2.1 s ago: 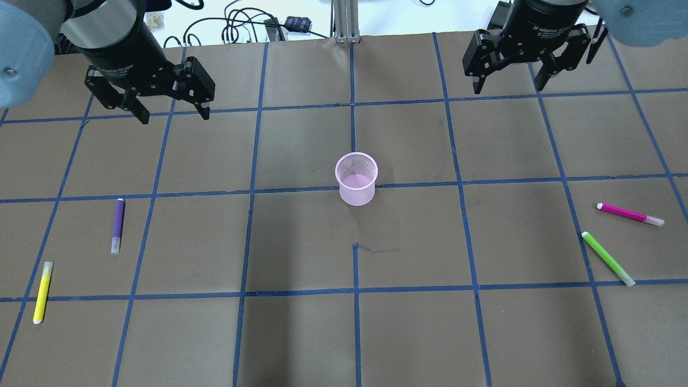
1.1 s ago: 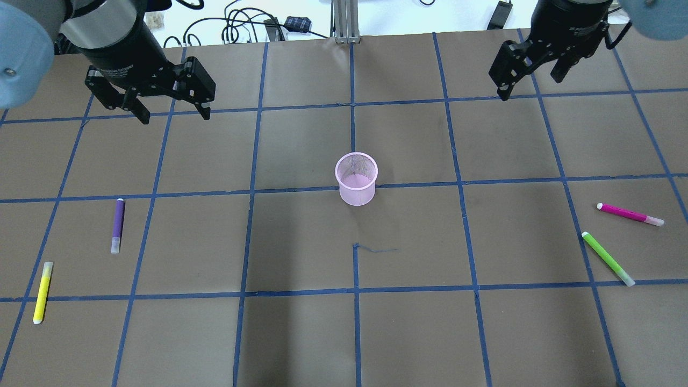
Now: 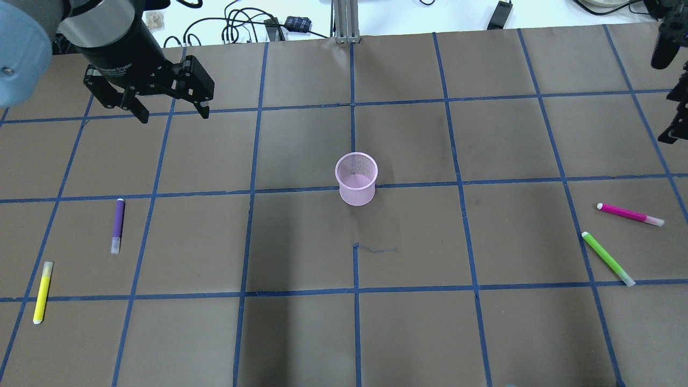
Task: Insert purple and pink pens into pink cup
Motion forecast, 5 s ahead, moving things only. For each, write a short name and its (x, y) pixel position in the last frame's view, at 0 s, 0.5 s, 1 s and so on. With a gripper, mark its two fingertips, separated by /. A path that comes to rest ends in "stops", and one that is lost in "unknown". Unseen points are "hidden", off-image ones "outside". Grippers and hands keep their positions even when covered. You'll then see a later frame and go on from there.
pink pen: (630, 214) (630, 214) (630, 214) (630, 214) (630, 214) (629, 213) (615, 195) (588, 161) (493, 119) (409, 105) (365, 127)
robot's left gripper: (150, 119)/(205, 114) (148, 118)/(204, 114) (148, 119)/(204, 114) (148, 121)/(203, 116) (142, 137)/(195, 132) (115, 152)/(163, 149) (112, 183)/(151, 174) (95, 206)/(133, 202) (103, 215)/(136, 212) (101, 215)/(130, 212) (102, 211)/(128, 207)
robot's right gripper: (663, 140)/(672, 102) (644, 207)/(647, 172) (622, 225)/(625, 193) (617, 227)/(621, 195) (612, 222)/(615, 196) (610, 216)/(611, 205) (609, 205)/(610, 198) (577, 166)/(578, 158) (477, 118)/(478, 110) (395, 101)/(397, 92) (351, 125)/(351, 116)

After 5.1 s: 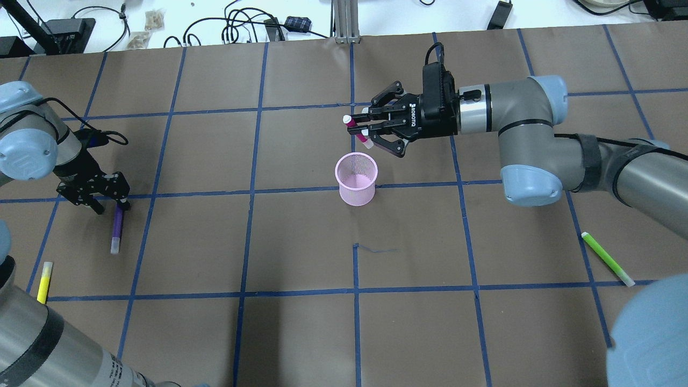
pink pen: (358, 131) (345, 151) (351, 177) stops
purple pen: (117, 226) (115, 226) (111, 224) (112, 212) (143, 187) (223, 156) (308, 129) (326, 127) (344, 140) (355, 154) (363, 170)
robot's left gripper: (102, 211)/(128, 207) (112, 210)/(121, 208) (112, 207)/(118, 206) (113, 193)/(120, 192) (138, 163)/(146, 162) (233, 125)/(241, 124) (303, 102)/(311, 101) (325, 104)/(332, 101) (341, 121)/(348, 119) (348, 137)/(356, 136) (345, 146)/(359, 143)
robot's right gripper: (348, 129)/(348, 121) (334, 149)/(334, 141) (335, 162)/(334, 135) (362, 142)/(366, 105) (437, 123)/(442, 87) (487, 115)/(497, 78) (489, 104)/(509, 71) (491, 92)/(531, 69) (496, 86)/(546, 69) (491, 88)/(546, 86) (484, 89)/(540, 92)

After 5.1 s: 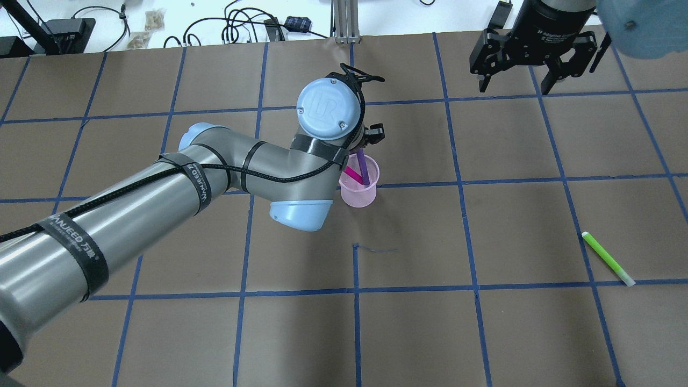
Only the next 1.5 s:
robot's left gripper: (342, 146)/(362, 143) (321, 140)/(363, 133) (249, 139)/(293, 133) (174, 143)/(225, 139)

